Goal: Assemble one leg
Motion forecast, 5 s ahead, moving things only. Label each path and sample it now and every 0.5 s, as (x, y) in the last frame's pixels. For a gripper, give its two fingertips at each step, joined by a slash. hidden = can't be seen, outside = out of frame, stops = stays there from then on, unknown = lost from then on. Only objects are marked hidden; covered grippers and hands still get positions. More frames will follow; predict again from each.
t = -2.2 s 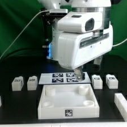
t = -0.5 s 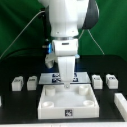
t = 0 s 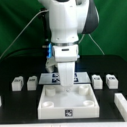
white square tabletop: (68, 101) (68, 100) (70, 102) (74, 104) (87, 108) (92, 110) stops
gripper: (67, 92)/(67, 85) (67, 89)/(67, 88) (67, 89)/(67, 88) (73, 92)/(73, 91) (85, 96)/(85, 95) (89, 97)/(88, 96) (89, 99)/(87, 94) (89, 101)/(87, 92) (89, 101)/(87, 92) (97, 88)/(103, 81) (104, 85)/(119, 80)

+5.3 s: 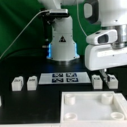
white table leg with tags: (112, 82) (112, 82) (112, 82) (112, 82) (112, 82) (112, 82) (112, 81) (112, 81) (115, 69) (113, 59) (111, 68)
gripper: (111, 81)/outside (111, 79)/outside (109, 78)/outside (109, 79)/outside (108, 82)/(125, 82) (109, 83)/(122, 83) (112, 83)/(119, 83) (112, 83)/(119, 83) (113, 67)/(122, 66) (110, 53)/(120, 52) (103, 53)/(115, 52)

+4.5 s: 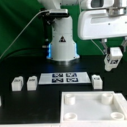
white table leg with tags: (113, 59) (111, 68) (110, 76) (114, 87) (120, 98) (119, 101) stops
gripper: (110, 53)/(120, 52) (103, 53)/(115, 52) (102, 63)/(114, 62) (111, 75)/(123, 74) (115, 89)/(126, 87) (113, 93)/(125, 91) (111, 94)/(126, 92) (105, 95)/outside (105, 95)/outside (105, 91)/outside (107, 97)/outside

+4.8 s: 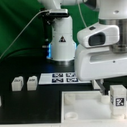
gripper: (108, 94)/outside (107, 100)/outside (114, 98)/(126, 96) (111, 99)/(125, 99) (109, 97)/(118, 101) (114, 95)/(117, 100) (112, 93)/outside (105, 96)/outside (109, 97)/(125, 97) (114, 96)/(123, 100) (116, 95)/(120, 101)

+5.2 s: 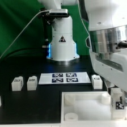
gripper: (114, 95)/(126, 103) (108, 97)/outside (104, 99)/outside (111, 98)/(124, 99) (114, 96)/(118, 101) (113, 96)/(123, 102) (105, 97)/outside (108, 98)/outside (114, 98)/(126, 100) (118, 96)/(122, 101) (120, 96)/outside

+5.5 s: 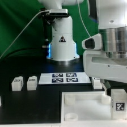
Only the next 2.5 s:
white square tabletop: (93, 110) (93, 110) (93, 109) (93, 108) (92, 108) (89, 109)
white table leg with tags: (119, 105) (119, 105) (119, 105) (119, 105) (118, 105) (115, 105)
gripper: (112, 96)/outside (106, 99)/outside (113, 99)/(126, 100) (116, 97)/(123, 102) (120, 97)/(121, 103) (120, 94)/(120, 104)

